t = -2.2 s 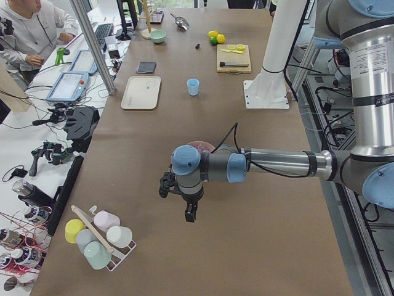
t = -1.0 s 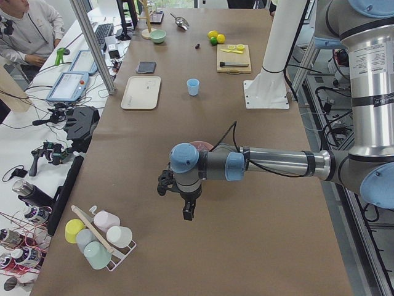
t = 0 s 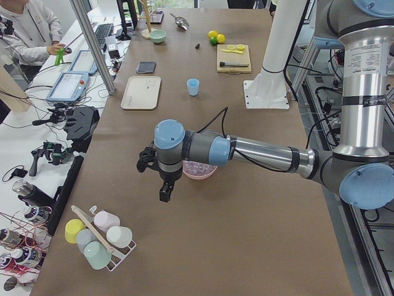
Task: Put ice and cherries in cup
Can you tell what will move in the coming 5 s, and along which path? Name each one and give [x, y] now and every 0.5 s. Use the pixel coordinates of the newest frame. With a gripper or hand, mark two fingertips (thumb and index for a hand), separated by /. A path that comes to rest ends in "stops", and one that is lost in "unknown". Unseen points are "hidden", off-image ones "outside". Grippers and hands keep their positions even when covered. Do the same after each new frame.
clear ice cube: [204, 166] [204, 166] [204, 166] [204, 166] [204, 166] [204, 166] [204, 166] [204, 165] [205, 164] [205, 163] [198, 154]
hand on the left: [62, 45]/[65, 48] [62, 45]/[65, 48] [62, 45]/[65, 48] [62, 46]/[65, 48] [62, 46]/[65, 48] [62, 45]/[65, 48] [62, 45]/[65, 47] [62, 45]/[65, 47] [62, 45]/[65, 47] [55, 39]/[60, 41] [54, 37]/[60, 39]
hand on the right: [53, 43]/[55, 46] [53, 41]/[56, 44] [54, 38]/[56, 42] [54, 36]/[56, 41] [51, 36]/[50, 39] [51, 36]/[49, 39] [51, 36]/[49, 39] [52, 35]/[50, 39] [53, 35]/[51, 38] [55, 34]/[54, 38] [57, 35]/[56, 39]
robot's left gripper: [169, 200]/[177, 180] [151, 191]/[163, 172] [151, 178]/[164, 161] [172, 158]/[180, 141] [190, 158]/[196, 143] [199, 165]/[204, 151] [200, 166]/[205, 151] [203, 165]/[208, 152] [204, 163]/[207, 155] [204, 161]/[207, 154] [203, 160]/[205, 152]

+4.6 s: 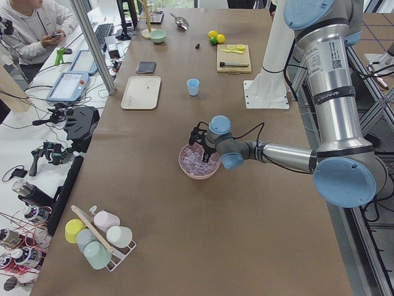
clear ice cube: [205, 162] [196, 152] [186, 142] [179, 120] [184, 101] [189, 90] [192, 82] hidden hidden hidden hidden
robot's left gripper: [204, 161]/[207, 154] [201, 159]/[204, 151] [188, 143]/[192, 135] [178, 114]/[180, 106] [183, 95]/[184, 87] [186, 82]/[187, 75] [190, 80]/[191, 73] [190, 83]/[191, 77] [195, 82]/[196, 76] stops

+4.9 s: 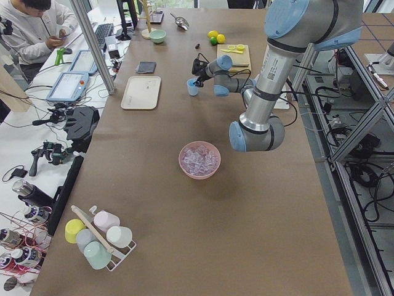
robot's left gripper: [194, 84]/[196, 77] [194, 87]/[197, 75] [194, 97]/[198, 85] [188, 118]/[195, 106] [190, 152]/[201, 140] [193, 164]/[207, 155] [198, 168]/[209, 162] [203, 171]/[210, 167] [203, 175]/[211, 171] stops

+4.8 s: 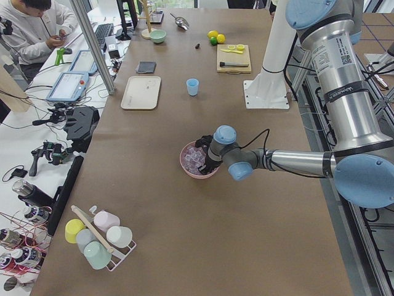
clear ice cube: [201, 171] [191, 159] [180, 147] [176, 132] [182, 111] [188, 91] hidden hidden hidden hidden hidden
robot's left gripper: [204, 175]/[209, 172] [204, 173]/[208, 171] [194, 159]/[198, 156] [174, 126]/[177, 122] [181, 94]/[182, 91] [189, 81]/[190, 77] [191, 79]/[191, 75] [191, 82]/[193, 74] [192, 92]/[196, 80] [178, 108]/[185, 96] [170, 152]/[183, 140]

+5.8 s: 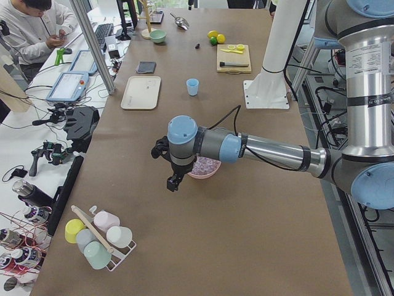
dark cherries: [198, 46] [198, 46] [198, 46] [198, 46] [198, 46] [198, 46] [198, 46] [194, 50] [189, 56] [187, 63] [191, 74]
hand on the left: [58, 36]/[63, 40] [59, 36]/[63, 40] [58, 36]/[63, 40] [57, 36]/[63, 40] [57, 36]/[63, 40] [56, 35]/[63, 39] [56, 35]/[63, 39] [54, 36]/[61, 40] [51, 38]/[57, 42] [48, 39]/[54, 42] [46, 39]/[51, 41]
hand on the right: [60, 35]/[60, 40] [60, 35]/[60, 40] [60, 35]/[60, 40] [60, 35]/[60, 40] [60, 34]/[60, 40] [61, 34]/[60, 40] [61, 34]/[60, 40] [59, 35]/[58, 40] [57, 36]/[56, 40] [55, 35]/[54, 39] [53, 28]/[54, 33]
robot's right gripper: [191, 14]/[193, 8] [192, 32]/[193, 25] [194, 42]/[192, 34] [196, 44]/[193, 38] [198, 46]/[196, 42] [198, 47]/[197, 43] [198, 46]/[198, 46] [193, 47]/[193, 47] [185, 54]/[185, 53] [188, 62]/[188, 62] [192, 72]/[192, 71]

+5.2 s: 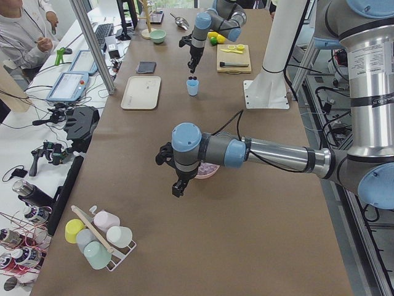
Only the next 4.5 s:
hand on the left: [45, 38]/[50, 41] [41, 40]/[46, 42] [42, 41]/[47, 43] [43, 42]/[48, 44] [44, 41]/[49, 44] [44, 41]/[50, 44] [52, 44]/[57, 46] [60, 47]/[64, 49] stops
hand on the right: [52, 26]/[54, 31] [52, 37]/[56, 43] [53, 38]/[56, 44] [53, 39]/[56, 44] [54, 40]/[56, 44] [55, 41]/[57, 44] [59, 40]/[62, 43] [64, 38]/[68, 42] stops
robot's left gripper: [181, 194]/[193, 176] [181, 195]/[193, 177] [185, 205]/[196, 186] [191, 217]/[197, 195] [191, 220]/[196, 197] stops
robot's right gripper: [193, 74]/[193, 73] [191, 77]/[195, 71] [187, 61]/[191, 55] [180, 38]/[182, 31] [185, 12]/[185, 5] outside [204, 3]/outside [203, 5]/[204, 1] stops

